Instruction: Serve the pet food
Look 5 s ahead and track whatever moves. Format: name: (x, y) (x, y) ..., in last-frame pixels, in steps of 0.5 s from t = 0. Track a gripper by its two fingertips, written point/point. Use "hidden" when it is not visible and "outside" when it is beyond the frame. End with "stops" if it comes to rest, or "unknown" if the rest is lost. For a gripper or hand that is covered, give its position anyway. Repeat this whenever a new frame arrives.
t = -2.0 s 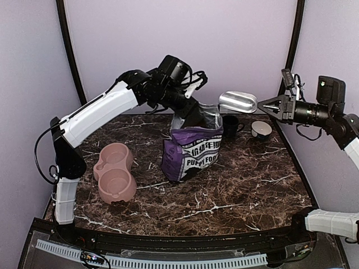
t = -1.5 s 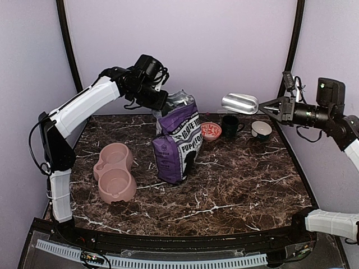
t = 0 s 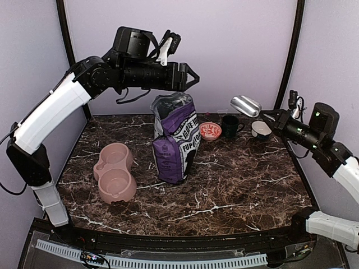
metal scoop: (247, 107) (242, 106) (236, 104) (233, 100) (233, 105) (232, 110) (230, 114) (227, 131) (230, 145) (231, 150) (231, 154)
robot's left gripper: (183, 80)/(199, 80) (214, 109)/(227, 107) (221, 108)/(232, 103) (229, 109)/(232, 107) (229, 108)/(232, 106) (227, 112)/(227, 112) (226, 115)/(226, 115) (222, 130)/(223, 130) (227, 145)/(227, 145) (227, 146)/(227, 146) (227, 149)/(228, 150)
robot's right gripper: (260, 113)/(261, 115) (254, 115)/(255, 116) (249, 112)/(250, 113) (244, 112)/(245, 113) (242, 114)/(243, 114) (240, 129)/(247, 129) (242, 131)/(257, 132) (238, 124)/(255, 123) (231, 136)/(245, 134) (233, 143)/(238, 142) (235, 147)/(237, 147)

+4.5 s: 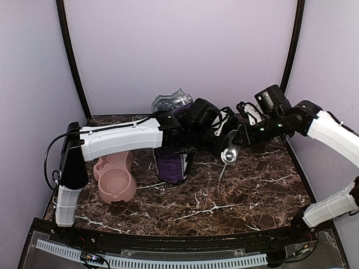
metal scoop: (231, 150) (231, 154) (234, 153) (244, 139) (249, 117) (245, 108) (241, 106) (238, 105) (234, 104) (233, 105) (231, 106)
robot's left gripper: (227, 146)/(227, 146) (227, 149)/(228, 150) (227, 145)/(235, 151) (225, 136)/(237, 146) (197, 101)/(212, 107) (195, 107)/(207, 113) (201, 105)/(209, 109) (209, 104)/(213, 108) (212, 106)/(214, 108) stops
robot's right gripper: (233, 143)/(238, 142) (235, 147)/(237, 147) (238, 148)/(239, 148) (250, 137)/(250, 137) (258, 115)/(258, 116) (252, 107)/(252, 107) (248, 106)/(248, 106) (244, 104)/(244, 105) (241, 104)/(241, 104) (239, 105)/(239, 105) (236, 107)/(236, 107)

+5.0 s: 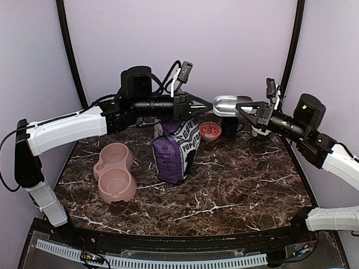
purple pet food bag: (176, 138) (176, 138) (176, 138) (176, 138) (176, 138) (176, 138) (176, 138) (176, 138) (179, 137) (211, 143) (244, 148)
metal scoop: (231, 106) (229, 106) (227, 106) (226, 107) (223, 108) (192, 86) (150, 87) (139, 93) (141, 96) (151, 97) (167, 106)
robot's left gripper: (211, 106)/(212, 108) (210, 107)/(211, 108) (209, 108)/(210, 108) (208, 108)/(209, 109) (206, 109)/(207, 110) (175, 88)/(178, 88) (134, 90)/(137, 90) (125, 97)/(128, 98) (126, 100)/(129, 100) (135, 99)/(137, 100) (154, 107)/(156, 108)
robot's right gripper: (236, 107)/(236, 107) (235, 107)/(235, 108) (232, 108)/(232, 109) (231, 110)/(231, 110) (227, 109)/(228, 113) (221, 94)/(229, 104) (189, 98)/(205, 105) (180, 103)/(192, 107) (191, 108)/(191, 108) (230, 117)/(230, 117) (270, 120)/(270, 120)

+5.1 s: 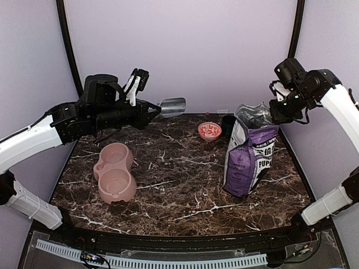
purple pet food bag: (251, 149) (261, 150) (245, 155) (229, 164) (224, 174) (223, 178) (225, 176) stops
metal scoop: (171, 108) (173, 110) (163, 118) (150, 125) (159, 153) (168, 179) (177, 177) (182, 172) (186, 172) (192, 172) (197, 172)
robot's left gripper: (157, 109)/(160, 110) (161, 111)/(163, 112) (151, 118)/(154, 119) (138, 126)/(141, 127) (144, 149)/(147, 150) (156, 180)/(158, 180) (163, 175)/(165, 176) (167, 169)/(170, 170) (172, 172)/(174, 172) (177, 174)/(179, 174) (184, 175)/(186, 174)
robot's right gripper: (274, 120)/(274, 120) (276, 112)/(276, 112) (234, 123)/(234, 123) (198, 145)/(198, 145) (193, 162)/(193, 162) (192, 172)/(192, 172) (192, 165)/(192, 165) (192, 160)/(192, 160) (193, 160)/(193, 160) stops

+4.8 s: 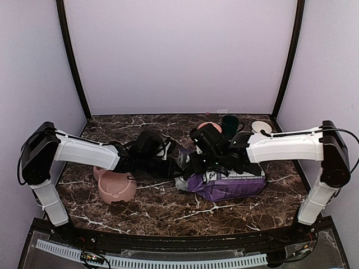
purple pet food bag: (224, 175) (226, 175) (228, 174) (229, 174) (229, 174) (230, 174) (230, 174) (231, 174) (233, 173) (236, 173) (236, 173)
metal scoop: (195, 172) (200, 173) (202, 175) (201, 177) (197, 177) (193, 177) (188, 177) (186, 177) (186, 176) (187, 175) (187, 170)
robot's left gripper: (181, 175)/(183, 175) (189, 175)/(191, 174) (190, 176)/(192, 176) (188, 177)/(190, 177) (184, 177)/(185, 177) (179, 177)/(181, 176) (174, 177)/(175, 176) (172, 177)/(173, 176) (172, 176)/(173, 175) (171, 173)/(171, 172) (170, 170)/(171, 169)
robot's right gripper: (194, 161)/(194, 161) (197, 162)/(197, 162) (201, 161)/(201, 161) (203, 160)/(203, 160) (204, 160)/(204, 160) (206, 160)/(206, 160) (207, 160)/(207, 160) (208, 160)/(208, 160) (211, 158)/(211, 158) (215, 159)/(215, 159) (216, 159)/(216, 159)

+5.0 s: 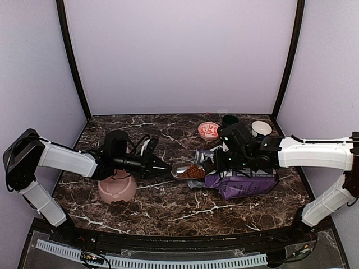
metal scoop: (187, 171) (189, 164) (191, 158) (181, 156) (172, 155) (160, 153) (143, 150) (129, 149) (118, 151) (111, 153) (111, 154)
robot's left gripper: (170, 170)/(171, 169) (171, 164)/(171, 162) (173, 159)/(172, 157) (162, 155)/(162, 153) (155, 156)/(155, 154) (143, 156)/(144, 154) (129, 153)/(129, 151) (111, 153)/(111, 151) (102, 154)/(102, 152) (101, 159)/(101, 157) (101, 159)/(101, 157)

